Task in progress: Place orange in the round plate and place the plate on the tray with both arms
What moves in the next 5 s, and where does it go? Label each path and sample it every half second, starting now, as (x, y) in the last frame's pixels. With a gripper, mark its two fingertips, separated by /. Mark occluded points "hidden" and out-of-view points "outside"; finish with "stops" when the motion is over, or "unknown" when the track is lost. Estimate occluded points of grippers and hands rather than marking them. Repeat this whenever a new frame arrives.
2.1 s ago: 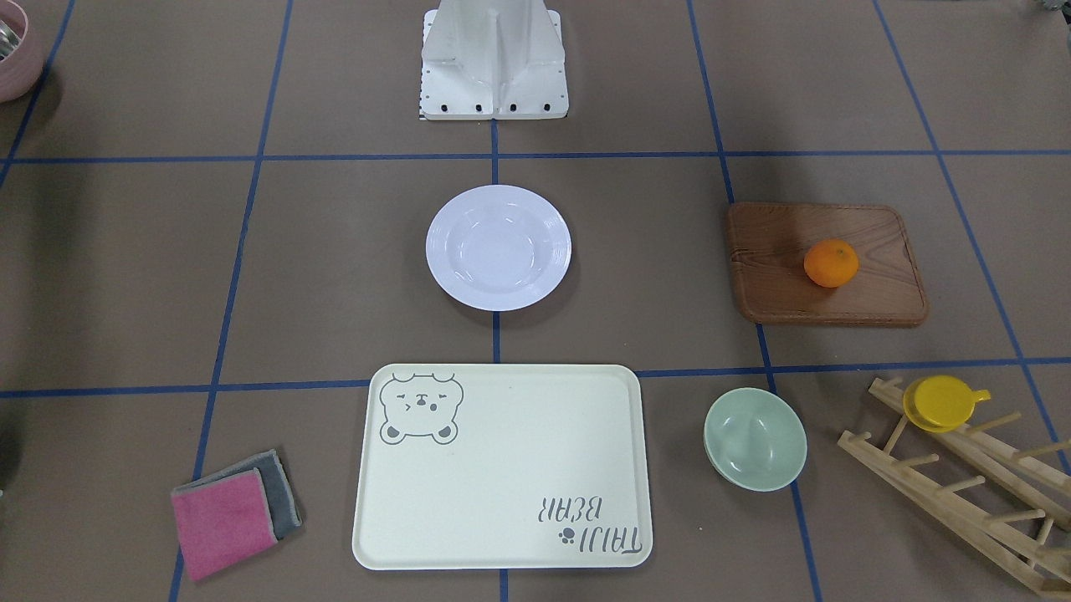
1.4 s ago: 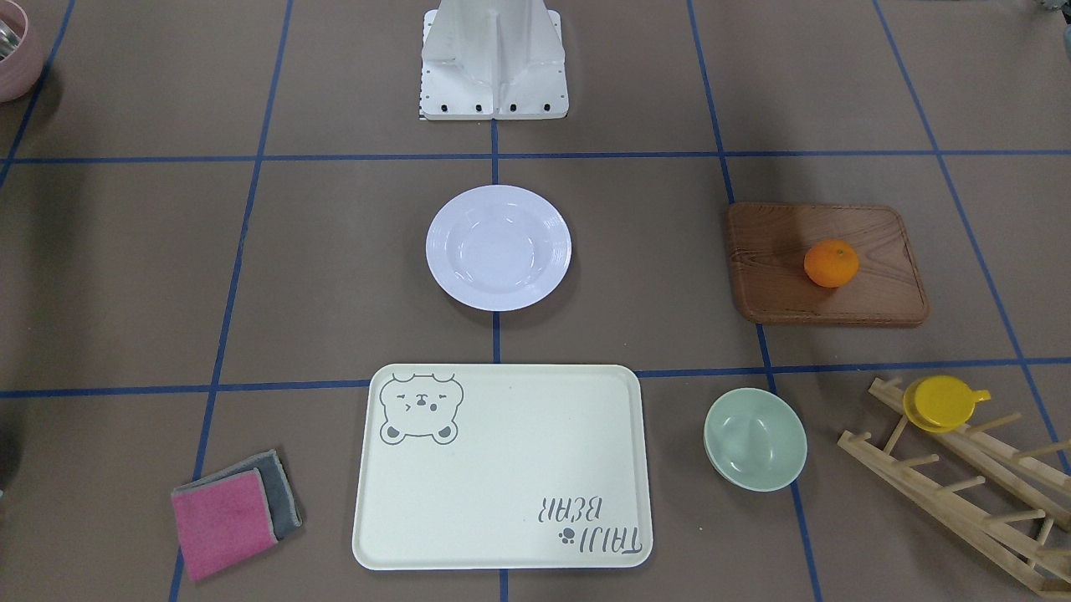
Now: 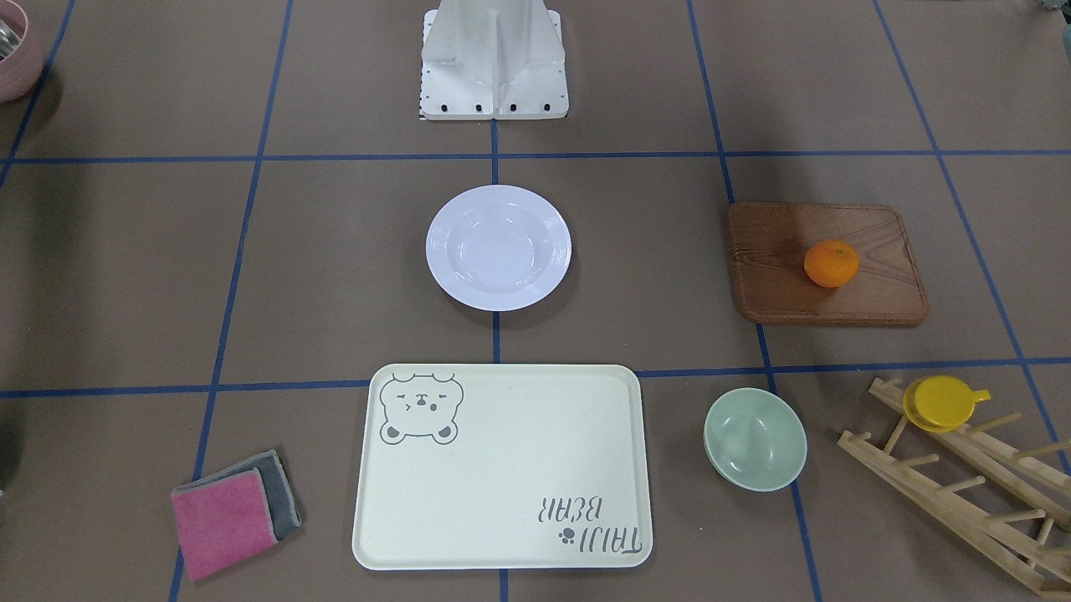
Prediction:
robot's left gripper: outside outside outside outside outside/(1063, 224) (996, 237)/(937, 225) (910, 248)/(852, 234) (877, 262)/(821, 247) (865, 269)/(811, 254) (861, 270)/(807, 255) (847, 266)/(804, 254)

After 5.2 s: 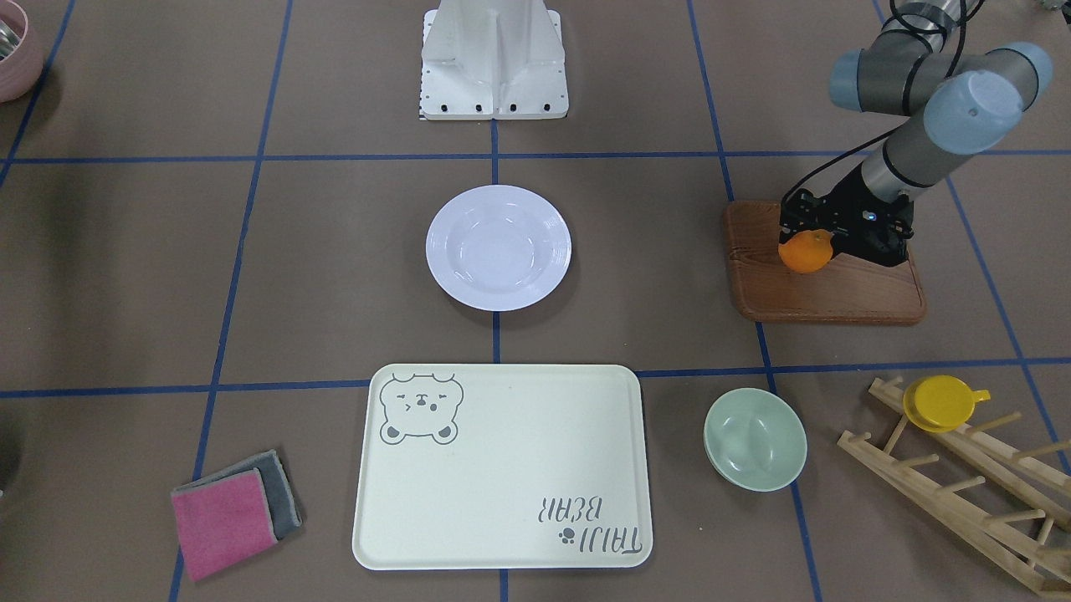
orange: (805, 249) (679, 238) (553, 227) (509, 232) (495, 243) stops
robot's left gripper: (829, 257)/(786, 243) (722, 245)/(676, 237) (572, 221)/(524, 217) (523, 236)/(477, 234) (520, 243)/(476, 241) (524, 248)/(470, 245) (608, 219)/(549, 211) (758, 231)/(694, 218) (920, 242)/(848, 223) (990, 253)/(915, 232) (1012, 256)/(936, 235)
robot's right gripper: outside outside (21, 260)/outside (49, 262)/outside (56, 263)/outside (105, 268)/(37, 307) (227, 261)/(167, 291) (371, 251)/(320, 269) (443, 226)/(409, 239) (438, 219)/(418, 230) (437, 220)/(422, 229)

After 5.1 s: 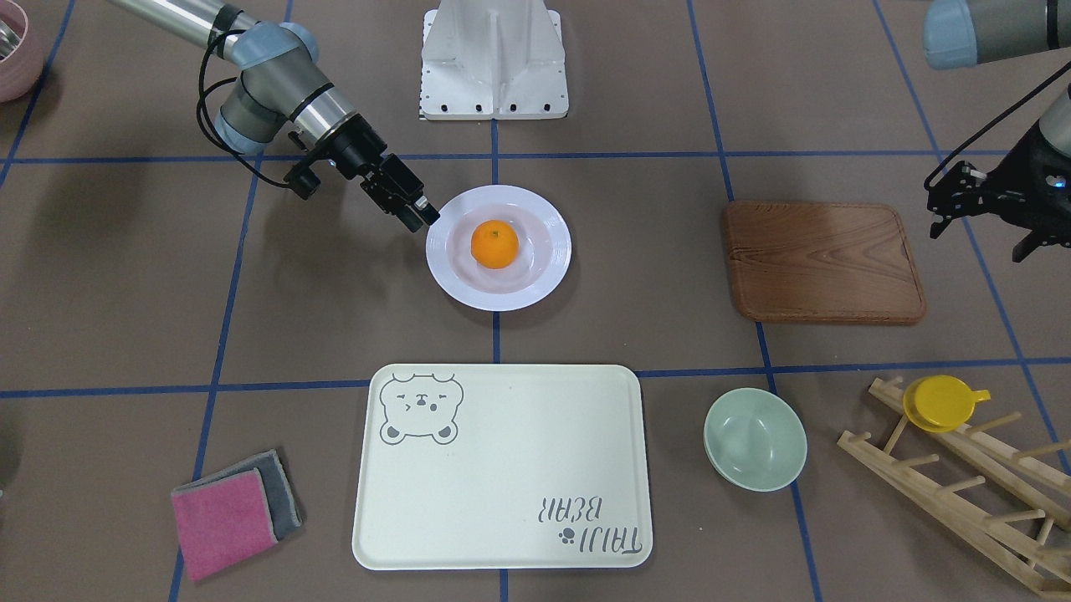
orange: (494, 244) (494, 244) (494, 245) (495, 245) (496, 247) (500, 251) (507, 258) (506, 292) (502, 335) (505, 391) (507, 448)
white round plate: (499, 247) (499, 247) (499, 248) (499, 249) (500, 250) (503, 252) (509, 254) (506, 278) (501, 311) (505, 367) (509, 423)
robot's left gripper: (1012, 256)/(936, 235) (1012, 255)/(936, 234) (1006, 247)/(931, 225) (1006, 243)/(932, 221) (1005, 242)/(931, 219) (1005, 237)/(931, 215) (1005, 236)/(931, 213) (1005, 236)/(931, 213) (1001, 229)/(928, 206) (1017, 220)/(943, 197) (1016, 220)/(943, 198)
robot's right gripper: (437, 219)/(422, 228) (436, 210)/(423, 221) (436, 210)/(424, 223) (444, 226)/(433, 238) (440, 244)/(432, 252) (449, 246)/(441, 253) (448, 251)/(446, 253) (452, 253)/(452, 254) (426, 309)/(426, 309) (431, 405)/(430, 405) (440, 437)/(439, 437)

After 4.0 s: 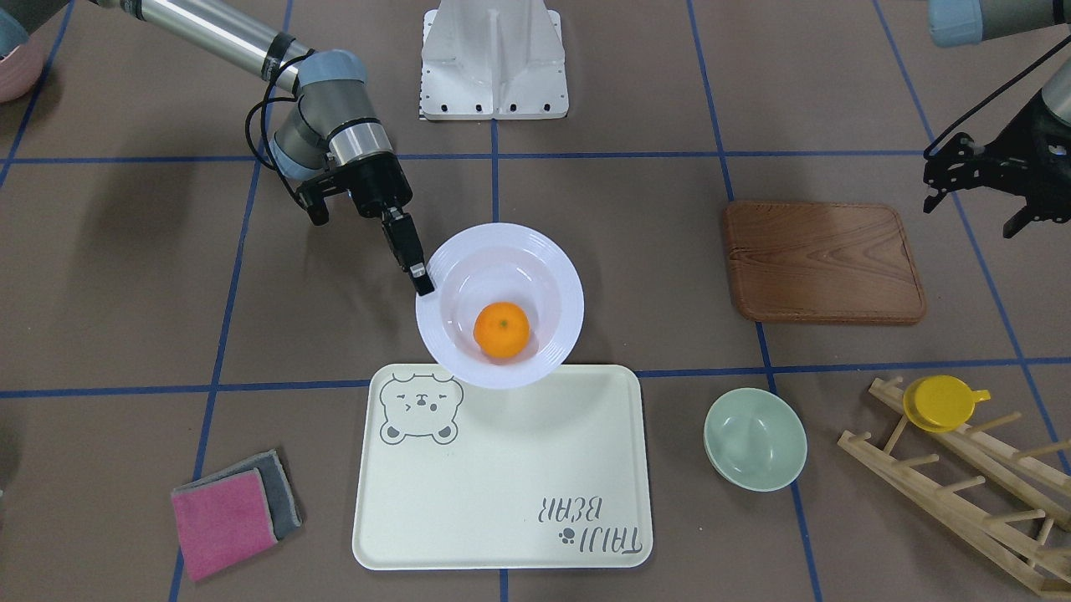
orange: (502, 329) (504, 386) (507, 443) (510, 489) (514, 483) stops
white round plate: (500, 306) (505, 362) (509, 418) (513, 464) stops
robot's left gripper: (1001, 231)/(928, 208) (1016, 219)/(942, 197) (1017, 220)/(943, 198) (1015, 220)/(942, 198) (1016, 219)/(942, 197) (1019, 220)/(945, 198) (1023, 221)/(948, 198) (1049, 215)/(974, 190) outside/(1006, 184) outside/(1035, 182) outside/(1042, 187)
robot's right gripper: (427, 300)/(427, 301) (429, 398)/(429, 398) (439, 437)/(438, 437) (448, 439)/(446, 438) (443, 396)/(435, 394) (408, 322)/(385, 331) (259, 315)/(211, 334) (27, 317)/outside outside outside outside

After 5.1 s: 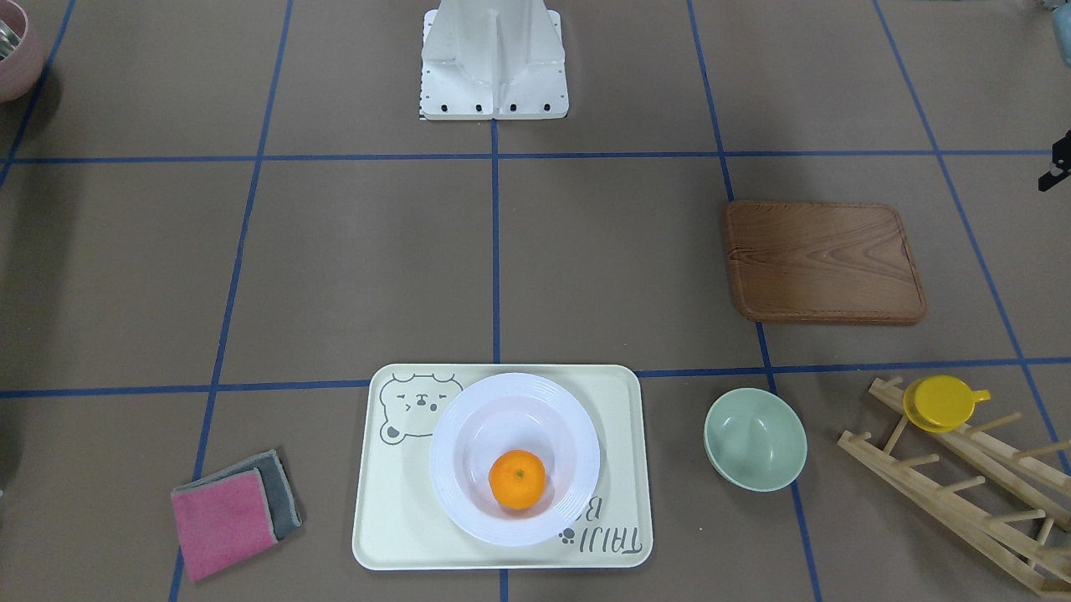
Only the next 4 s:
robot's left gripper: outside/(1043, 189) outside/(1047, 192) outside/(1048, 193) outside/(1048, 193) outside/(1063, 202) outside/(1066, 206) stops

